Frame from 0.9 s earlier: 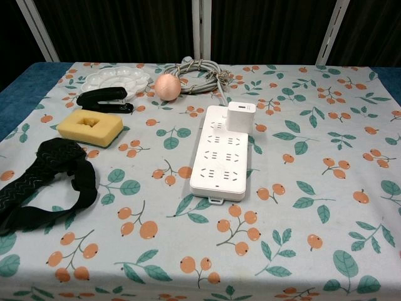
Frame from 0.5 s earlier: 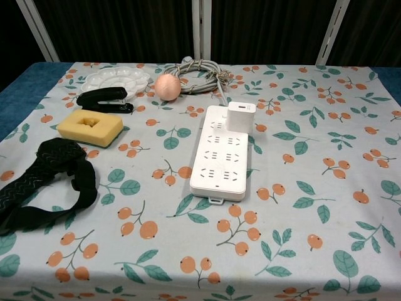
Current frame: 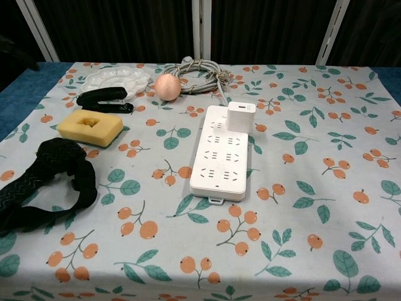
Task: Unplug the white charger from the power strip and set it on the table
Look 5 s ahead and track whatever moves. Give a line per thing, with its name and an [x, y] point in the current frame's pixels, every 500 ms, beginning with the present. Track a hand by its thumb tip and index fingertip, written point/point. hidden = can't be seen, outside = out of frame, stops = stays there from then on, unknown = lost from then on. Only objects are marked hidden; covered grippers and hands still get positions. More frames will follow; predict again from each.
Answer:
white charger: [241, 117] [241, 117] [241, 117] [241, 117] [242, 117] [244, 117] [250, 115] [261, 112] [298, 108] [304, 128] [304, 128]
left hand: [0, 100]/[38, 69] [115, 158]/[158, 126] [185, 196]/[229, 164] [190, 202]/[231, 168] [192, 201]/[233, 167] [194, 201]/[234, 166] [195, 201]/[235, 166] [190, 192]/[228, 155] [160, 143]/[192, 100] [18, 100]/[34, 53] outside
right hand: outside outside [255, 122]/[219, 79] [244, 133]/[211, 98] [239, 130]/[222, 114] [240, 128]/[228, 121] [244, 125]/[233, 118] [254, 121]/[244, 114] [292, 115]/[281, 108] [316, 142]/[288, 90] outside

